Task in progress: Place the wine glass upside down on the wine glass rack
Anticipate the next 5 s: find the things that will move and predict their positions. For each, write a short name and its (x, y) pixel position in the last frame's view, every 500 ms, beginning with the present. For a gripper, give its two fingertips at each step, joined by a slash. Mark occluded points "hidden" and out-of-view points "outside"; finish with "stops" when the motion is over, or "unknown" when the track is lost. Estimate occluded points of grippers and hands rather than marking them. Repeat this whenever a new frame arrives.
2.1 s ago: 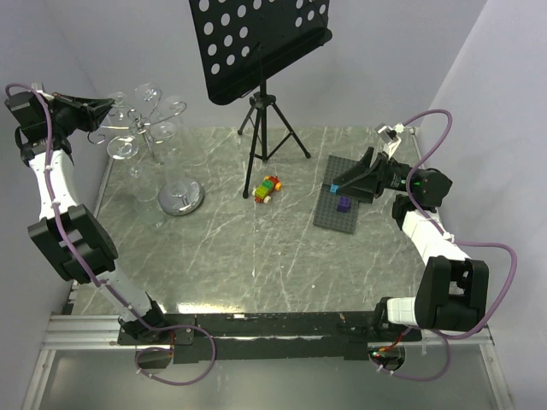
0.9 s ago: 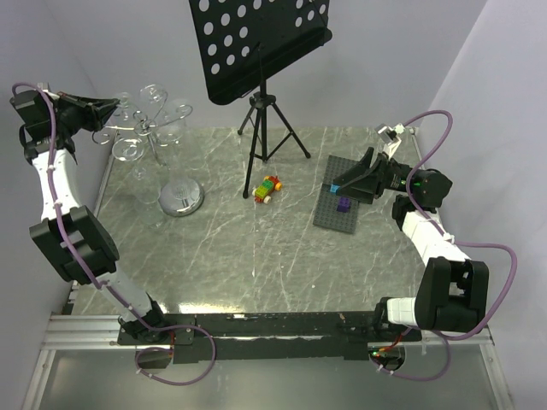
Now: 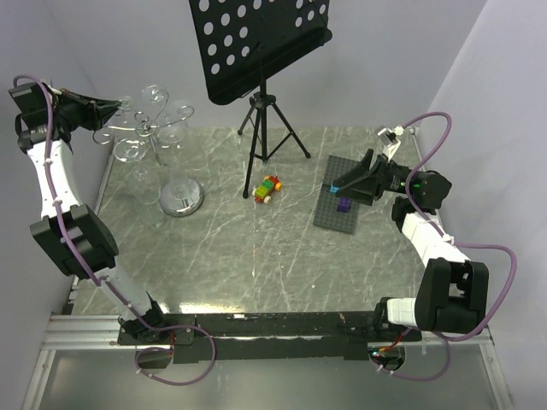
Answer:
robot's left gripper: (118, 103)/(118, 103) (117, 104)/(117, 104) (111, 104)/(111, 104) (110, 108)/(110, 108) (113, 114)/(113, 114) (118, 125)/(115, 113) (105, 138)/(105, 113) (71, 152)/(78, 120) (106, 209)/(114, 179) (132, 223)/(139, 202) (136, 217)/(143, 203)
robot's right gripper: (336, 193)/(333, 183) (336, 193)/(333, 183) (336, 194)/(333, 184) (336, 194)/(333, 184) (336, 194)/(333, 184) (336, 195)/(333, 184) (336, 195)/(333, 184) (334, 196)/(331, 185) (332, 194)/(329, 185) (317, 198)/(312, 195) (306, 189)/(298, 183)

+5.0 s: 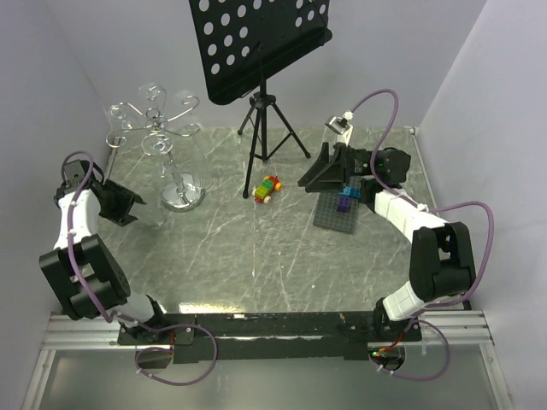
clear wine glass: (151, 214) (152, 213) (156, 213) (171, 214) (189, 222) (198, 226) (208, 231) (217, 234) (220, 236) (220, 239) (220, 241)
robot's left gripper: (136, 217)/(143, 203) (138, 214)/(142, 209) (141, 218)/(141, 217) (160, 221)/(161, 221) (174, 227)/(174, 227) (186, 230)/(186, 230) (194, 235)/(194, 235) (203, 237)/(203, 237) (206, 239)/(206, 239) (206, 241)/(206, 241) (205, 244)/(205, 244)
robot's right gripper: (306, 189)/(298, 183) (302, 191)/(294, 185) (297, 189)/(285, 179) (300, 165)/(287, 144) (297, 172)/(301, 142) (304, 201)/(306, 169) (306, 211)/(305, 178) (305, 224)/(301, 191) (303, 231)/(298, 198) (302, 233)/(296, 200) (301, 237)/(294, 204)

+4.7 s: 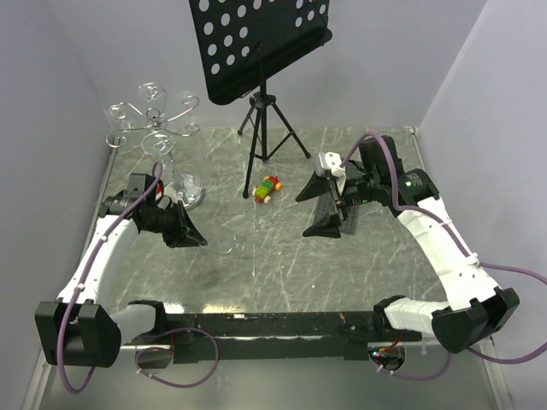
clear wine glass: (220, 240) (220, 242) (226, 245) (233, 246) (238, 246) (243, 247) (248, 251) (251, 253) (255, 254) (272, 252) (292, 241)
robot's left gripper: (206, 242)/(206, 242) (206, 245)/(206, 245) (211, 249)/(211, 249) (218, 251)/(218, 251) (225, 251)/(225, 251) (229, 251)/(229, 251) (235, 253)/(235, 253) (237, 255)/(237, 255) (235, 255)/(241, 246) (228, 251)/(240, 236) (235, 255)/(247, 248)
robot's right gripper: (302, 234)/(296, 201) (301, 241)/(292, 207) (290, 262)/(273, 230) (278, 266)/(258, 242) (276, 261)/(260, 242) (270, 255)/(265, 250) (275, 258)/(271, 255) (277, 260)/(274, 258) (278, 263)/(278, 263) (293, 270)/(293, 270) (306, 261)/(306, 261)

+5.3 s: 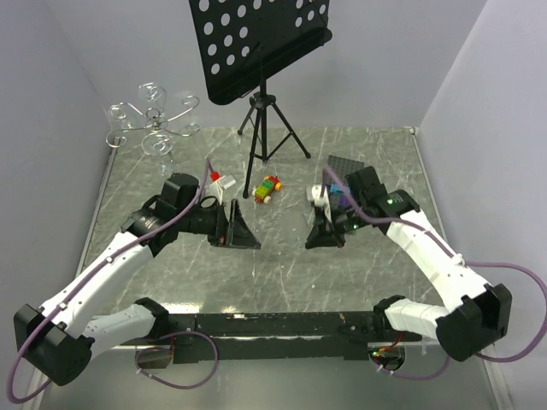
clear wine glass: (298, 232) (293, 212) (286, 206) (282, 205) (279, 207) (278, 209) (270, 214) (229, 220) (188, 213) (163, 207) (134, 185)
robot's left gripper: (247, 245)/(260, 244) (260, 206)/(271, 206) (273, 203)/(280, 199) (278, 204)/(283, 200) (280, 202)/(282, 200) (280, 204)/(280, 204) (272, 213)/(272, 213) (227, 214)/(227, 214) (186, 209)/(186, 209) (158, 202)/(158, 202) (124, 177)/(124, 177)
robot's right gripper: (305, 244)/(305, 244) (301, 216)/(301, 216) (296, 201)/(296, 201) (294, 196)/(294, 196) (290, 202)/(290, 202) (287, 202)/(287, 202) (288, 202)/(287, 204) (298, 203)/(299, 198) (305, 193)/(307, 190) (306, 187)/(308, 184) (309, 177)/(310, 175)

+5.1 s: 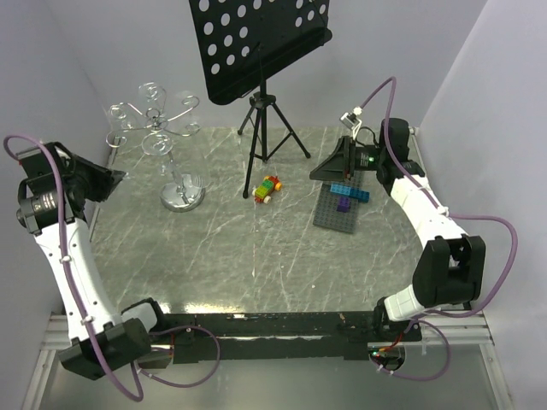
clear wine glass: (129, 180) (129, 169) (128, 158) (129, 152) (127, 148) (120, 144) (119, 145) (118, 146) (121, 146) stops
robot's left gripper: (121, 173)/(121, 173) (123, 155)/(123, 155) (125, 147)/(125, 147) (124, 142)/(124, 142) (123, 137)/(123, 137) (113, 128)/(113, 128) (109, 132)/(109, 132) (110, 136)/(110, 136) (118, 138)/(118, 138) (120, 138)/(120, 138) (120, 146)/(120, 130)
robot's right gripper: (310, 175)/(311, 173) (312, 169)/(312, 167) (314, 165)/(314, 165) (314, 163)/(314, 162) (315, 161)/(314, 162) stops

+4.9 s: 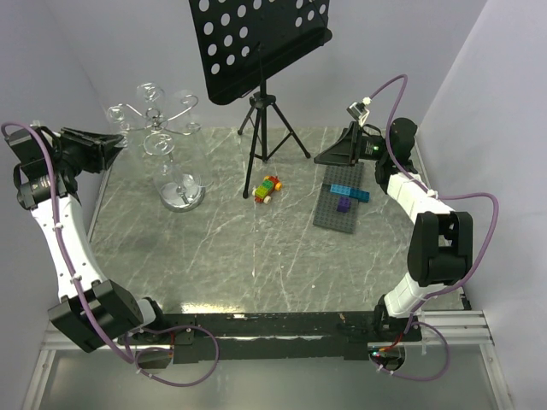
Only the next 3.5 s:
robot's left gripper: (121, 144)/(121, 135) (121, 154)/(122, 128) (107, 157)/(116, 127) (68, 152)/(92, 125) (101, 142)/(141, 137) (128, 168)/(164, 171) (140, 183)/(173, 185) (145, 190)/(176, 188)
robot's right gripper: (316, 158)/(314, 159) (316, 159)/(314, 161) (315, 162)/(315, 163) (325, 156)/(336, 149) (361, 153)/(384, 140) (377, 155)/(408, 147) (388, 170)/(423, 168) (392, 175)/(428, 175)

